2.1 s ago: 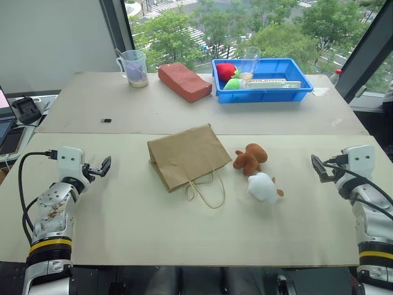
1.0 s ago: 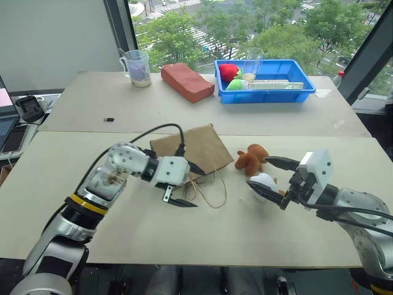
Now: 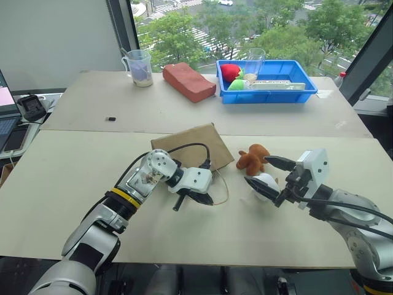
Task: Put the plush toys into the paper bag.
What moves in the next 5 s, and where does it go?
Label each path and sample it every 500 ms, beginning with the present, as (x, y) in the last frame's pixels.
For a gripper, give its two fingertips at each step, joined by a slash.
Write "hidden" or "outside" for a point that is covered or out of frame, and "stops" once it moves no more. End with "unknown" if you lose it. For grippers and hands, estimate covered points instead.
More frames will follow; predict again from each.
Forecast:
brown paper bag: (190, 157) (186, 147) (177, 148) (173, 154) (168, 155) (165, 139) (167, 130) (165, 139) (167, 138) (168, 141) (168, 141)
white plush toy: (264, 187) (264, 187) (264, 187) (264, 187) (264, 187) (264, 187) (264, 187) hidden (264, 187) (264, 183) (247, 170)
left gripper: (213, 202)/(212, 205) (212, 144)/(212, 146) (207, 135)/(206, 137) (203, 125)/(202, 128) (196, 107)/(195, 110) (176, 58)/(177, 61) (166, 43)/(167, 45) (180, 95)/(180, 97) (184, 106)/(184, 108) (185, 111)/(185, 114) (185, 111)/(185, 114)
right gripper: (264, 157)/(244, 177) (266, 160)/(247, 178) (237, 162)/(225, 175) (210, 165)/(204, 171) (188, 167)/(186, 170) (184, 168)/(182, 171) (184, 163)/(182, 165) (197, 152)/(192, 158) (247, 153)/(231, 171) (270, 183)/(260, 196) (251, 178)/(249, 181)

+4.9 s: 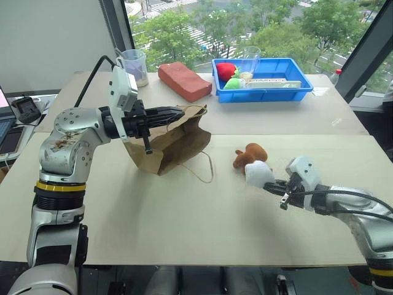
white plush toy: (260, 175) (194, 152) (182, 155) (171, 158) (164, 159) (164, 159) (164, 159) (170, 161) (171, 162) (171, 162) (176, 155)
brown plush toy: (251, 159) (251, 159) (249, 158) (247, 157) (239, 155) (216, 149) (193, 144) (182, 139) (179, 145) (179, 145) (184, 141)
left gripper: (185, 111)/(185, 114) (188, 111)/(188, 114) (189, 111)/(189, 114) (190, 112)/(190, 114) (191, 112)/(191, 115) (190, 111)/(190, 114) (189, 110)/(189, 112) (196, 107)/(196, 109) (195, 109)/(195, 111) (193, 110)/(193, 112) (194, 107)/(194, 109)
right gripper: (264, 183)/(262, 186) (200, 159)/(198, 162) (219, 154)/(212, 162) (238, 149)/(225, 162) (248, 146)/(233, 160) (225, 144)/(216, 153) (201, 142)/(199, 146) (185, 132)/(182, 136) (198, 128)/(184, 147) (210, 168)/(198, 187) (208, 157)/(202, 167)

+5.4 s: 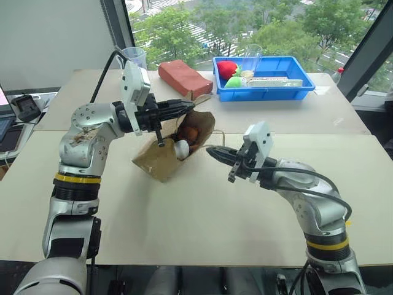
brown paper bag: (174, 143) (190, 148) (194, 159) (202, 168) (205, 168) (207, 168) (210, 168) (210, 165) (210, 164) (211, 165) (220, 177)
white plush toy: (181, 150) (184, 149) hidden hidden hidden (196, 176) (198, 176) (198, 174) hidden hidden hidden
brown plush toy: (187, 137) (195, 138) hidden hidden hidden (210, 161) (212, 161) (213, 160) hidden hidden hidden
left gripper: (195, 104)/(195, 106) (216, 84)/(216, 87) (203, 110)/(204, 118) (198, 110)/(203, 139) (180, 136)/(190, 163) (174, 157)/(186, 183) (184, 165)/(198, 190) (189, 165)/(205, 183) (193, 167)/(197, 172) (188, 165)/(189, 167) (194, 173)/(196, 175)
right gripper: (207, 148)/(206, 150) (201, 134)/(200, 136) (197, 137)/(193, 143) (214, 130)/(200, 151) (231, 117)/(222, 144) (237, 129)/(235, 161) (227, 154)/(225, 189) (223, 144)/(219, 179) (220, 138)/(215, 173) (260, 120)/(249, 152) (271, 124)/(262, 155)

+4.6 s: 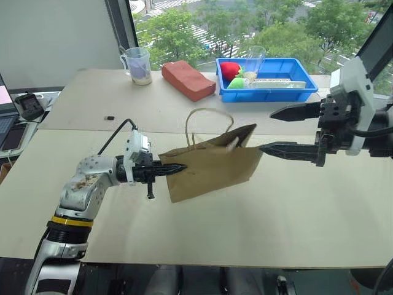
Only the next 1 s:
brown paper bag: (212, 165) (222, 179) (222, 179)
left gripper: (186, 165)/(187, 167) (196, 175)/(198, 178) (179, 138)/(177, 167)
right gripper: (270, 116)/(258, 147) (271, 126)/(263, 157) (282, 125)/(274, 155)

